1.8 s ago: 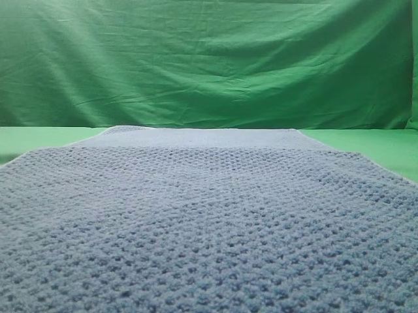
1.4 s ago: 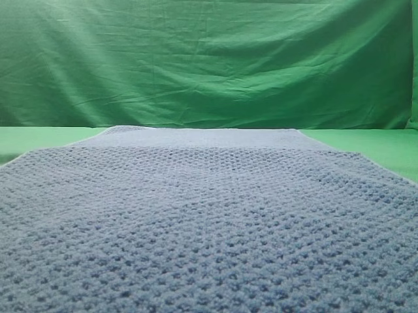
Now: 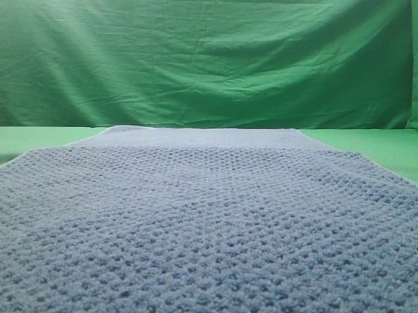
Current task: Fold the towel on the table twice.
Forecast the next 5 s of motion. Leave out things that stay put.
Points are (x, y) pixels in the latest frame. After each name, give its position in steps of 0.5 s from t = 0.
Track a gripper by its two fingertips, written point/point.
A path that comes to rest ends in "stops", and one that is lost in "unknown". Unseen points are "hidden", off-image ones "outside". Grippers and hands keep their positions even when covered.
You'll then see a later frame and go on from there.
left gripper: outside outside outside outside (22, 115)/(34, 111) (34, 112)/(46, 109) (24, 120)/(62, 115) (15, 136)/(69, 132) (11, 152)/(73, 150) (32, 148)/(70, 148) (52, 145)/(67, 145)
right gripper: outside outside outside outside outside (365, 107)/(377, 110) (332, 120)/(386, 127) (321, 137)/(387, 144) (319, 152)/(384, 158) (327, 147)/(367, 150) (334, 141)/(350, 143)

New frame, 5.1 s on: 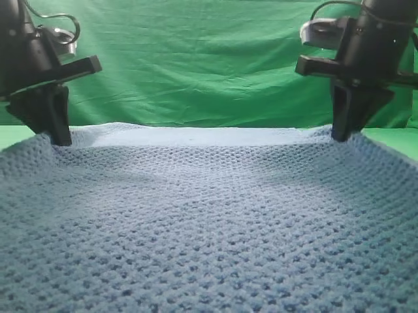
blue knitted towel: (209, 215) (208, 142) (206, 63) (213, 47) (201, 53) (189, 60) (190, 63) (194, 65) (201, 67) (207, 70) (209, 79)
left gripper: (57, 144)/(67, 145) (65, 51)/(73, 52) outside outside outside outside outside outside outside outside outside
right gripper: (336, 140)/(346, 141) (321, 38)/(329, 40) outside outside outside outside outside outside outside outside outside

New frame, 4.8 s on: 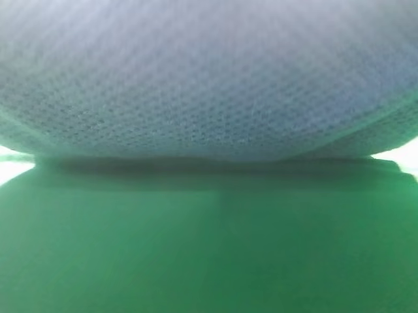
blue knitted towel: (209, 73) (209, 93) (210, 117) (211, 139) (210, 151) (209, 155) stops
left gripper: outside outside outside (71, 107)/(79, 105) (51, 124)/(86, 116) outside outside outside outside outside outside
right gripper: outside outside outside (337, 89)/(345, 92) (318, 96)/(357, 99) outside outside outside outside outside outside

